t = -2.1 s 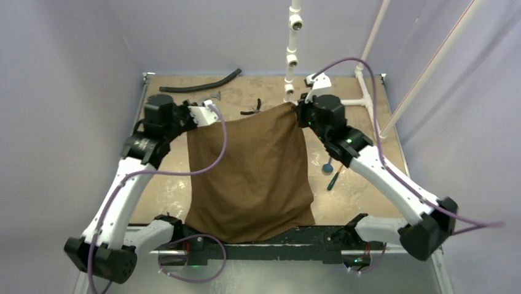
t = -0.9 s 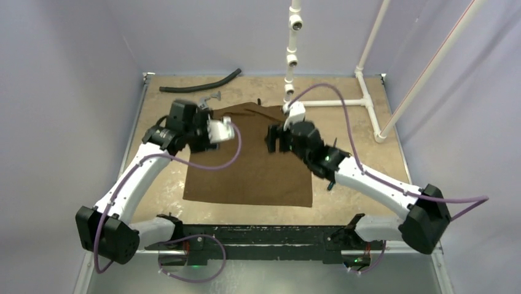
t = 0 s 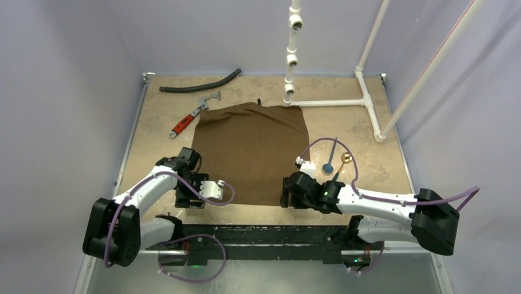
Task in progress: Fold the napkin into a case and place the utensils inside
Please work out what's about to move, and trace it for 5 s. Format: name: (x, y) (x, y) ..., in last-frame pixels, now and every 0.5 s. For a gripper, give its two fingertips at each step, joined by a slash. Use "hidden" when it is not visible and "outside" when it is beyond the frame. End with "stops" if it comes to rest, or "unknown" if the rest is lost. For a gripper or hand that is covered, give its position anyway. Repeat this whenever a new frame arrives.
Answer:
brown cloth napkin: (249, 157) (249, 157) (249, 156) (249, 155) (250, 155) (249, 156) (247, 158) (246, 159) (245, 154) (243, 145) (243, 144)
robot's left gripper: (191, 189)/(188, 207) (191, 187)/(188, 204) (192, 178)/(190, 198) (190, 191)/(190, 192) (191, 172)/(191, 173) (189, 177)/(189, 178) (189, 177)/(189, 178) (182, 174)/(182, 175) (185, 145)/(185, 146) (193, 121)/(193, 121) (197, 115)/(198, 117)
robot's right gripper: (281, 201)/(298, 201) (289, 199)/(306, 201) (292, 200)/(309, 202) (297, 196)/(297, 196) (292, 188)/(292, 188) (292, 203)/(308, 204) (297, 201)/(297, 201) (299, 198)/(299, 198) (292, 158)/(292, 158) (302, 127)/(302, 127) (303, 129)/(303, 129)

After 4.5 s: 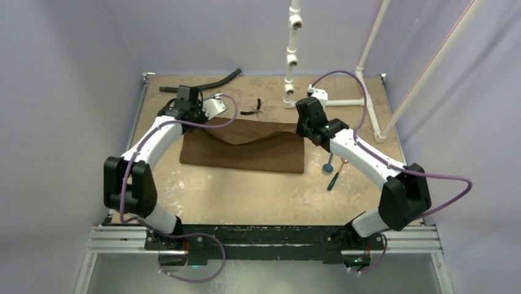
brown cloth napkin: (243, 145) (243, 144) (244, 143) (244, 142) (244, 142) (244, 143) (243, 145) (239, 155) stops
robot's left gripper: (192, 121)/(193, 122) (197, 115)/(198, 117) (190, 110)/(202, 128) (191, 148)/(199, 167) (199, 169)/(200, 176) (191, 146)/(196, 161) (195, 152)/(199, 159) (193, 179)/(194, 185) (184, 127)/(192, 147) (179, 140)/(185, 155) (177, 143)/(184, 157)
robot's right gripper: (302, 127)/(302, 127) (303, 129)/(303, 129) (297, 121)/(307, 122) (279, 153)/(286, 153) (286, 164)/(291, 165) (277, 147)/(285, 147) (272, 158)/(279, 158) (282, 173)/(288, 173) (295, 133)/(305, 134) (296, 139)/(304, 140) (296, 147)/(301, 148)

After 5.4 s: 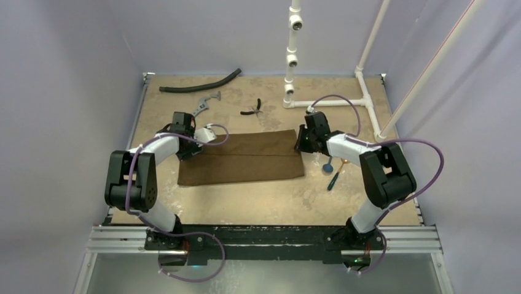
robot's left gripper: (178, 145)/(183, 155) (180, 150)/(180, 151) (179, 141)/(180, 143) (189, 147)/(191, 151) (185, 144)/(190, 155) (186, 143)/(189, 151) (186, 141)/(187, 144) (188, 144)/(189, 145) (184, 132)/(186, 135) (187, 144)/(192, 156) (188, 142)/(192, 152)

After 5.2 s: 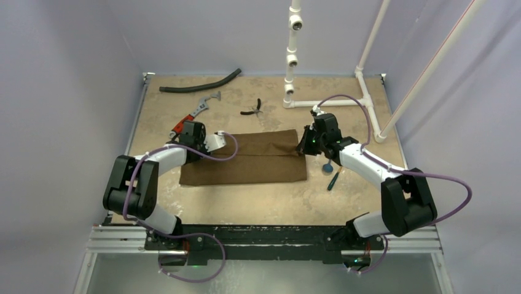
robot's left gripper: (187, 141)/(192, 153) (183, 142)/(185, 146) (185, 145)/(185, 146) (181, 134)/(181, 135) (176, 160)/(176, 161) (178, 142)/(179, 143) (172, 139)/(173, 140) (169, 163)/(169, 164) (174, 158)/(175, 159) (177, 148)/(177, 149) (175, 141)/(176, 142)
robot's right gripper: (297, 149)/(297, 149) (297, 148)/(297, 148) (297, 148)/(297, 148) (304, 144)/(304, 144) (304, 156)/(304, 156) (297, 142)/(297, 142) (306, 151)/(306, 151) (303, 162)/(303, 162) (293, 147)/(293, 147) (295, 146)/(295, 146) (290, 138)/(291, 138)

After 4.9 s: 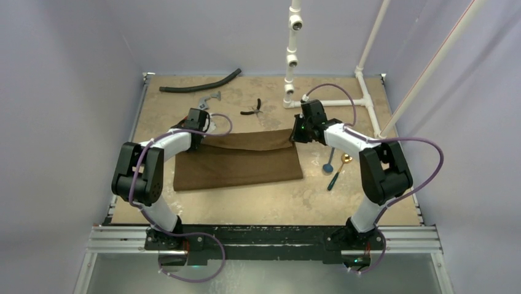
robot's left gripper: (176, 142)/(176, 143) (168, 130)/(182, 146) (176, 122)/(192, 139) (176, 141)/(187, 152) (171, 144)/(180, 150) (168, 148)/(178, 154) (172, 149)/(178, 152) (176, 149)/(178, 151) (176, 149)/(178, 150) (177, 149)/(179, 149) (179, 144)/(180, 145)
robot's right gripper: (290, 139)/(291, 139) (288, 131)/(295, 133) (288, 126)/(299, 129) (287, 138)/(299, 140) (285, 127)/(295, 129) (285, 126)/(291, 127) (284, 129)/(289, 130) (287, 128)/(287, 128) (285, 131)/(290, 132) (285, 137)/(285, 137) (287, 131)/(289, 131)

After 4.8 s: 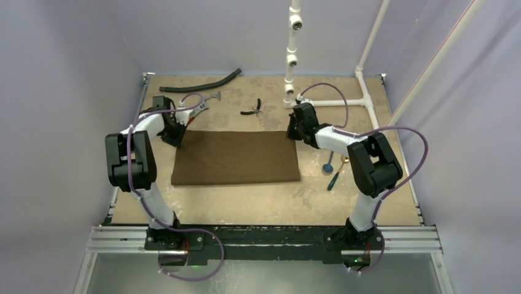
robot's left gripper: (178, 146)/(180, 147) (176, 142)/(179, 144) (176, 139)/(180, 140) (180, 139)/(181, 139) (179, 133)/(180, 133) stops

